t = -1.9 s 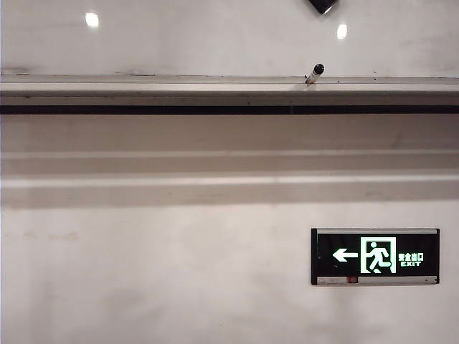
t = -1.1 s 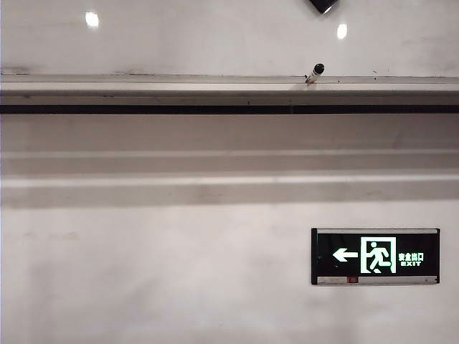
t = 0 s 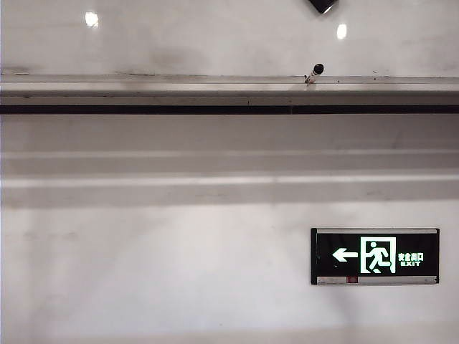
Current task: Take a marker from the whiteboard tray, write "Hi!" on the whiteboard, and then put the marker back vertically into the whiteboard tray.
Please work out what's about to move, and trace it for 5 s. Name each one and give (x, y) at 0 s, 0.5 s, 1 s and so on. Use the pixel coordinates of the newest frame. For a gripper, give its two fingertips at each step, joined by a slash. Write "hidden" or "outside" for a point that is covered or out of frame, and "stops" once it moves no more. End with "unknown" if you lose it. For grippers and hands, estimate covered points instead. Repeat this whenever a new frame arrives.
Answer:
black and white marker: (314, 75) (314, 75) (314, 75) (314, 75) (314, 75) hidden hidden (322, 65) hidden hidden hidden
robot's right gripper: outside outside (292, 37)/(332, 43) (301, 51)/(333, 54) (305, 73)/(336, 75) (307, 77)/(330, 78) (316, 78)/(322, 78) (319, 70)/(325, 71) (342, 12)/(348, 13) outside outside

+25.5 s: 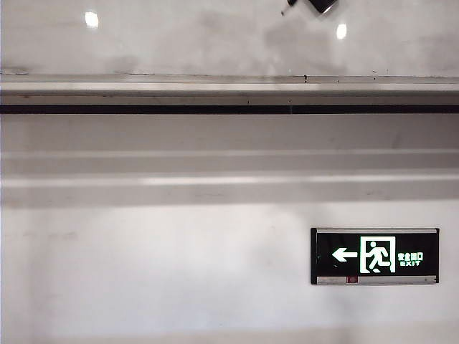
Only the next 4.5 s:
black and white marker: (294, 1) (332, 31) (327, 56) (325, 68) (321, 71) (318, 73) (315, 74) (310, 74) stops
robot's right gripper: outside (338, 28)/(345, 28) (327, 54)/(334, 54) (324, 67)/(330, 67) (320, 72)/(326, 72) (317, 75)/(323, 75) (314, 77)/(320, 77) (305, 76)/(315, 78) (302, 76)/(316, 78) (296, 68)/(320, 72)

